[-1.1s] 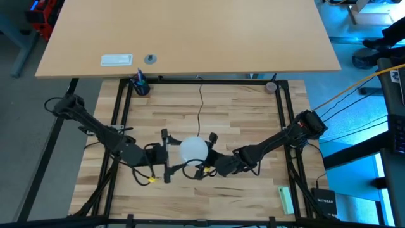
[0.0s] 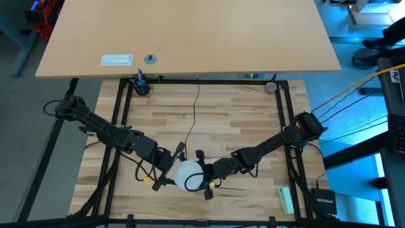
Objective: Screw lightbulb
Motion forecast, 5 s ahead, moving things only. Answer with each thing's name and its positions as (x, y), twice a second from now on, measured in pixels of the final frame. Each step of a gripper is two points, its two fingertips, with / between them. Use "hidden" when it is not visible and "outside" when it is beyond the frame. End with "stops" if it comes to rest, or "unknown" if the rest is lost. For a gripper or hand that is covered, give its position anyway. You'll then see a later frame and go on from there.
white lightbulb: (189, 175) (194, 166) (196, 145) (191, 145) (187, 139) (187, 134) (187, 136) (183, 139) (181, 145) (180, 157) (172, 169)
round white bulb socket with cord: hidden hidden hidden hidden (206, 153) (208, 145) stops
robot's left gripper: (196, 171)/(187, 186) (196, 165)/(193, 173) (196, 143)/(198, 150) (184, 139)/(187, 147) (185, 138)/(187, 144) (184, 134)/(186, 139) (184, 136)/(186, 142) (175, 145)/(176, 150) (172, 140)/(173, 149) (167, 126)/(168, 135) (158, 125)/(158, 133)
robot's right gripper: (184, 184)/(183, 174) (183, 169)/(184, 160) (187, 149)/(191, 141) (190, 152)/(194, 144) (199, 154)/(202, 147) (203, 147)/(205, 141) (203, 149)/(206, 137) (211, 150)/(215, 135) (212, 148)/(216, 133) (227, 135)/(230, 120) (231, 142)/(233, 128)

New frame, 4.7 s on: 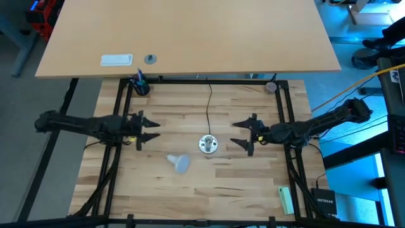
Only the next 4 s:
white lightbulb: (179, 162) (168, 173) (151, 172) (146, 160) (141, 147) (148, 138) (156, 133) (162, 133) (165, 133)
robot's right gripper: (230, 138)/(232, 124) (235, 142)/(236, 129) (245, 140)/(244, 127) (251, 137)/(250, 125) stops

